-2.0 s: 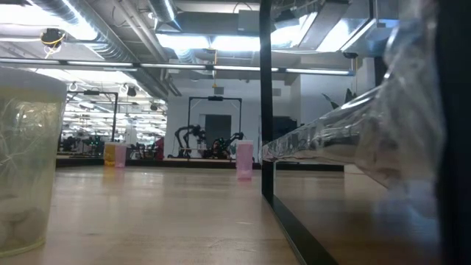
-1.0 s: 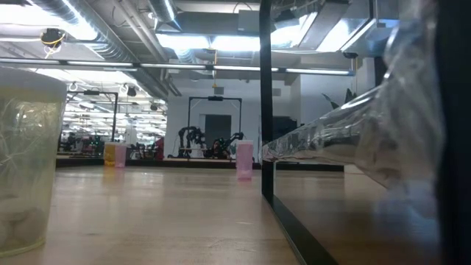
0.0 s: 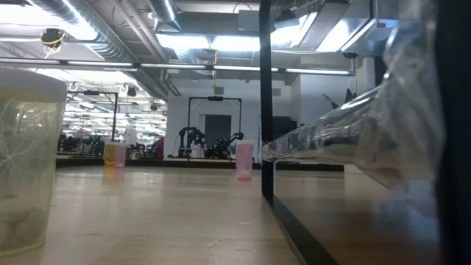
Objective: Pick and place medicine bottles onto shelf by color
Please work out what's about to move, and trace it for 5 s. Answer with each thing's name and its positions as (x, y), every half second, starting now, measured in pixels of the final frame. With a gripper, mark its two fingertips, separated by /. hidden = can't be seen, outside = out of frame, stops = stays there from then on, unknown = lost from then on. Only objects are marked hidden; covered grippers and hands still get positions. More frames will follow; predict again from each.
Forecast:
robot's left gripper: outside outside outside outside outside (189, 32)/(189, 32) (190, 64)/(190, 64) (197, 80)/(197, 80) (203, 80)/(203, 80) stops
robot's right gripper: outside outside outside outside outside outside outside/(307, 8) (307, 13)/(306, 24) (298, 55)/(298, 61) (286, 79)/(285, 85) (271, 118)/(272, 119)

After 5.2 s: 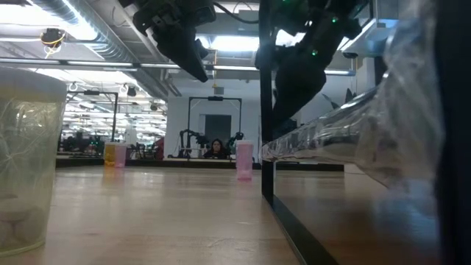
pale green medicine bottle: (269, 159) (269, 159) (269, 159) (269, 159) (269, 159) (266, 158) (270, 135) (303, 88) hidden hidden hidden
robot's left gripper: (205, 80)/(205, 80) (203, 80)/(203, 80) (201, 81)/(201, 81) (201, 81)/(201, 81) (201, 81)/(201, 81) (201, 81)/(201, 81) (201, 82)/(201, 82) (201, 78)/(201, 78) (218, 42)/(218, 42) outside outside
robot's right gripper: (269, 126)/(269, 128) (269, 125)/(269, 130) (272, 147)/(270, 149) (267, 148)/(266, 149) (266, 148)/(266, 149) (265, 148)/(266, 148) (270, 114)/(270, 117) (311, 61)/(307, 69) outside/(363, 10) outside outside

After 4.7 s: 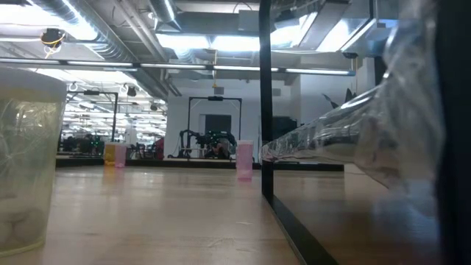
robot's right gripper: outside outside outside outside outside outside outside outside outside/(458, 32) outside outside

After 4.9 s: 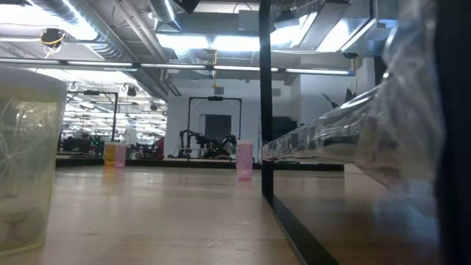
robot's left gripper: outside outside outside outside outside outside (217, 40)/(217, 40) (228, 64)/(228, 64) (228, 95)/(228, 95) (228, 96)/(228, 96) (229, 100)/(229, 100)
robot's right gripper: outside outside outside outside outside outside outside/(406, 3) (335, 20)/(335, 29) (320, 39)/(322, 43) stops

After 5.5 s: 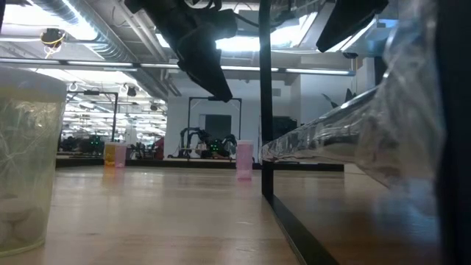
pink medicine bottle: (244, 160) (244, 160) (244, 160) (248, 160) (248, 160) (248, 160) (248, 160) (247, 156) (241, 139) hidden hidden
robot's left gripper: (228, 100)/(230, 99) (237, 115)/(239, 116) (235, 137)/(238, 141) (241, 136)/(242, 138) (248, 141)/(248, 144) (251, 148)/(252, 151) (251, 148)/(251, 150) (251, 149)/(251, 150) (249, 131)/(249, 131) (239, 95)/(239, 94) (238, 23)/(239, 19)
robot's right gripper: (320, 40)/(322, 44) (320, 39)/(322, 44) (322, 36)/(323, 44) (322, 36)/(322, 43) (320, 35)/(321, 42) (319, 32)/(320, 41) (319, 32)/(319, 41) (319, 32)/(319, 40) (318, 32)/(319, 40) stops

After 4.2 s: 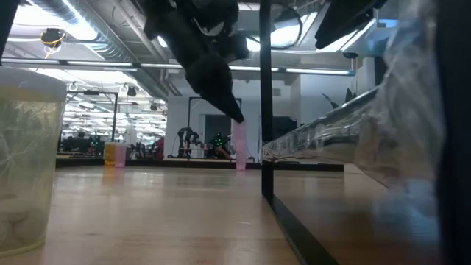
robot's left gripper: (242, 119)/(242, 119) (236, 72)/(236, 70) outside outside outside outside outside outside outside stops
robot's right gripper: (318, 31)/(319, 40) (316, 29)/(317, 39) (314, 28)/(316, 38) outside outside outside outside outside outside outside outside

